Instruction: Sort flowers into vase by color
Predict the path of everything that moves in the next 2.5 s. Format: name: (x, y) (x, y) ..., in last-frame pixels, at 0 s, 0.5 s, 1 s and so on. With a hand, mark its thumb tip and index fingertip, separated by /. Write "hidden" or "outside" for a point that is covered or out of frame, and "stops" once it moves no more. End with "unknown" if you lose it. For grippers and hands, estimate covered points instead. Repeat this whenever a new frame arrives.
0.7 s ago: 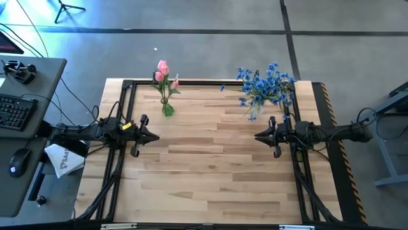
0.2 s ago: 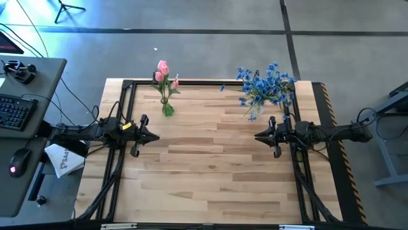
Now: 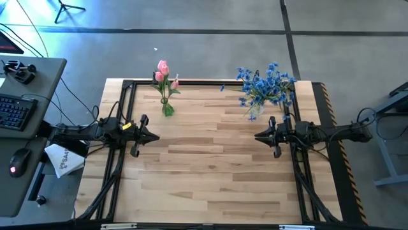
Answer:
human hand: outside outside outside (13, 186)/(8, 183) (21, 175)/(11, 165) (26, 169)/(13, 154)

